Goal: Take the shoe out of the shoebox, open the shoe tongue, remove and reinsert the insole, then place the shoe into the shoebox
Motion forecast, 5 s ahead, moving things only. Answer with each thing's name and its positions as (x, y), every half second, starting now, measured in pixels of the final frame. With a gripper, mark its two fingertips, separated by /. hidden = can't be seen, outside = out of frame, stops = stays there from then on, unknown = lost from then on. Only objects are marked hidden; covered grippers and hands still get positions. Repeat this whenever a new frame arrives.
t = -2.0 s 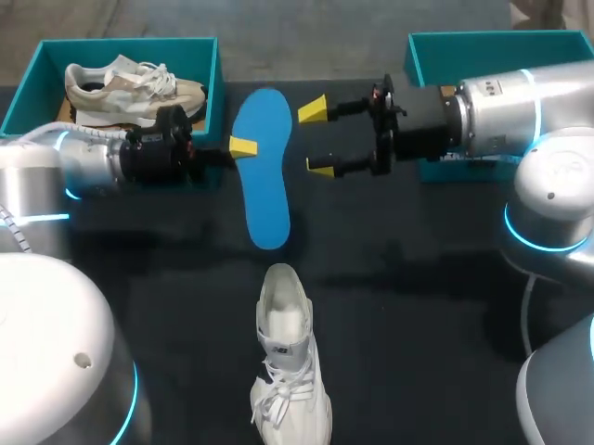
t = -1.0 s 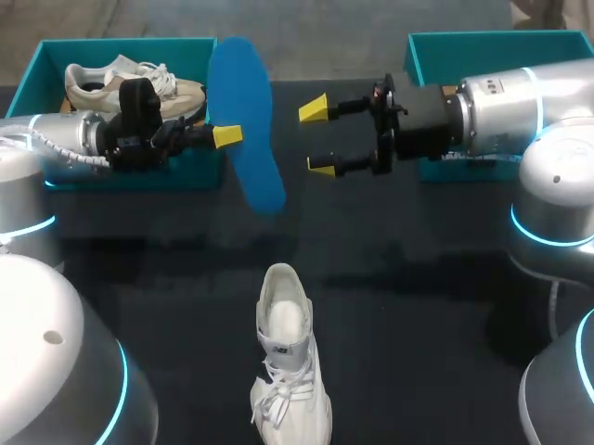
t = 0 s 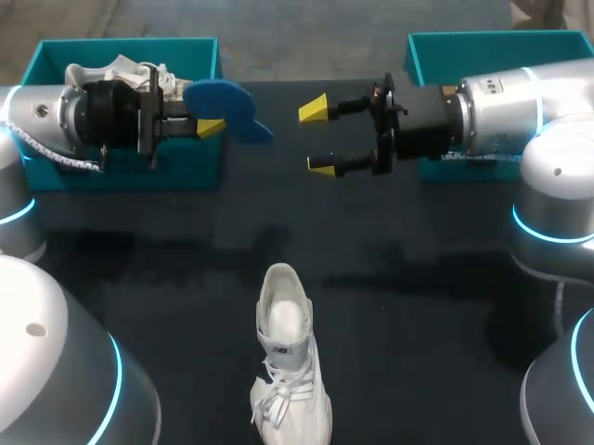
black and blue insole: (227, 109) (232, 132) (234, 138) (235, 139) (245, 140) (255, 142) (267, 139) (274, 139) stops
robot's left gripper: (224, 116)/(224, 120) (229, 126)/(229, 130) (229, 126)/(229, 130) (229, 127)/(230, 130) (235, 129)/(235, 131) (249, 131)/(249, 133) (261, 128)/(261, 130) (266, 128)/(267, 131) stops
robot's right gripper: (299, 118)/(307, 161) (300, 119)/(308, 161) (300, 118)/(308, 161) (300, 118)/(308, 161) (299, 118)/(307, 161) (293, 122)/(302, 165) (282, 132)/(292, 165) (275, 139)/(283, 158) (279, 143)/(286, 157) (282, 144)/(286, 154) (281, 145)/(284, 152)

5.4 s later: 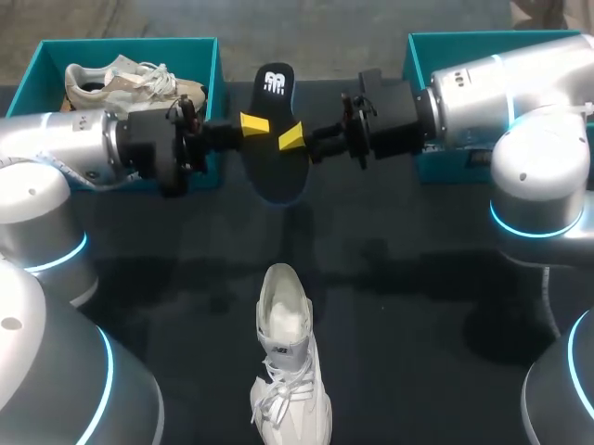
black and blue insole: (276, 140) (278, 140) (280, 139) (283, 138) (285, 135) (300, 131) (307, 133) (311, 135) (305, 150) (300, 164) (294, 178)
robot's left gripper: (268, 128)/(268, 130) (268, 128)/(268, 131) (266, 124)/(268, 136) (234, 121)/(234, 164) (228, 122)/(217, 167) (229, 133)/(208, 182) (232, 148)/(206, 201) (235, 152)/(208, 201) (222, 200)/(203, 244) (216, 205)/(198, 250) (211, 231)/(192, 275)
robot's right gripper: (280, 146)/(282, 151) (278, 148)/(279, 150) (278, 146)/(279, 148) (286, 147)/(287, 148) (289, 147)/(289, 148) (303, 149)/(304, 150) (313, 159)/(314, 159) (313, 160)/(314, 160) (312, 187)/(313, 186) (311, 185)/(312, 185) (299, 209)/(300, 208)

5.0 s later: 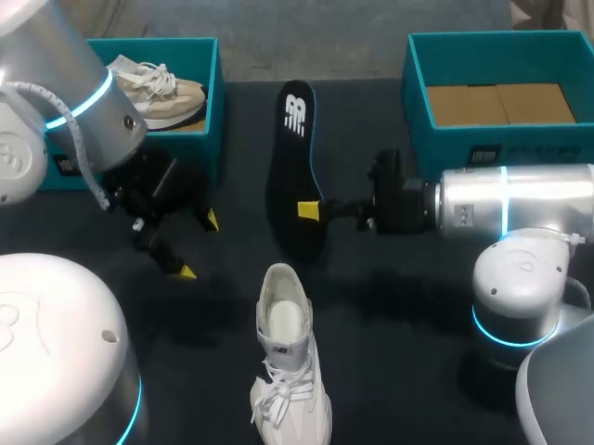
black and blue insole: (294, 178) (294, 183) (294, 189) (293, 197) (293, 204) (295, 209) (296, 213) (291, 219) (286, 225) (282, 235) (278, 238)
robot's left gripper: (211, 231)/(192, 275) (213, 254)/(191, 296) (215, 253)/(193, 294) (227, 267)/(207, 309) (230, 287)/(213, 331) (231, 292)/(213, 336) stops
robot's right gripper: (299, 209)/(300, 208) (295, 221)/(296, 220) (297, 223)/(298, 222) (296, 228)/(296, 227) (296, 240)/(296, 239) (296, 240)/(296, 239) (298, 248)/(298, 247) (291, 246)/(291, 245) (287, 256)/(287, 256) (283, 264)/(284, 263) (279, 267)/(279, 267)

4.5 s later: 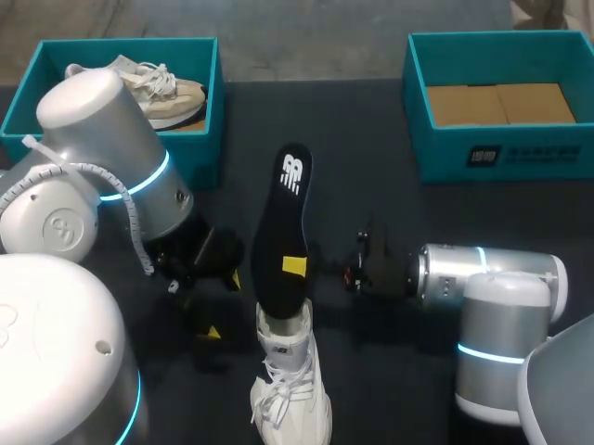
black and blue insole: (282, 235) (278, 238) (279, 240) (280, 241) (282, 240) (286, 237) (287, 237) (285, 243) (285, 250) (287, 258) (287, 265)
robot's right gripper: (283, 264)/(284, 263) (279, 267)/(279, 267) (277, 275)/(277, 274) (279, 273)/(279, 273) (285, 267)/(285, 266) (289, 263)/(289, 262) (288, 264)/(289, 264) (288, 271)/(288, 270) (287, 277)/(287, 277) (290, 284)/(290, 283) (288, 291)/(288, 290)

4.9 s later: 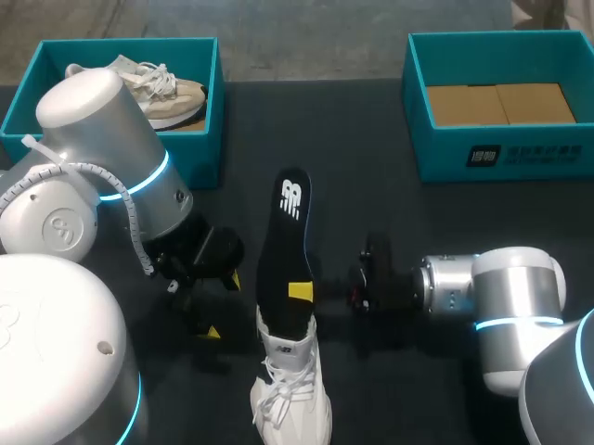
black and blue insole: (287, 263) (286, 272) (285, 278) (284, 284) (281, 285) (279, 284) stops
robot's right gripper: (289, 290)/(289, 289) (287, 299)/(287, 298) (288, 309)/(288, 308) (288, 316)/(288, 316) (284, 318)/(284, 317) (283, 317)/(283, 315) (282, 315)/(282, 312) (278, 310)/(278, 306) (275, 297)/(275, 293) (275, 290)/(275, 286) (271, 285)/(271, 284)

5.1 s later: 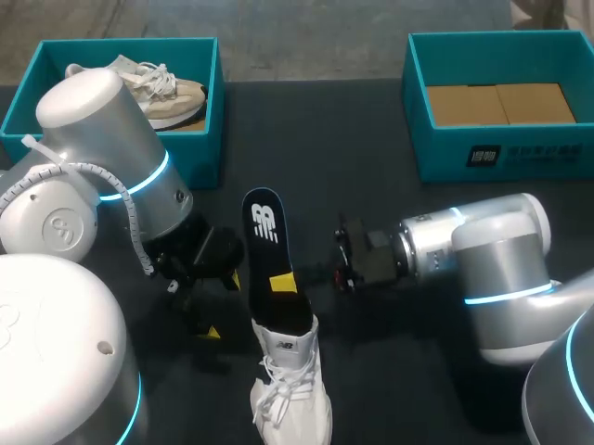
black and blue insole: (276, 281) (280, 288) (282, 298) (281, 307) (281, 309) (283, 308) (283, 308) (284, 308) (286, 314) (285, 327) (283, 334)
robot's right gripper: (271, 284)/(271, 283) (274, 288)/(274, 287) (278, 306)/(278, 305) (277, 317)/(277, 316) (275, 320)/(276, 317) (272, 312)/(274, 307) (271, 295)/(273, 290) (274, 283)/(274, 282) (276, 288)/(276, 288) (274, 309)/(275, 309) (272, 316)/(274, 314)

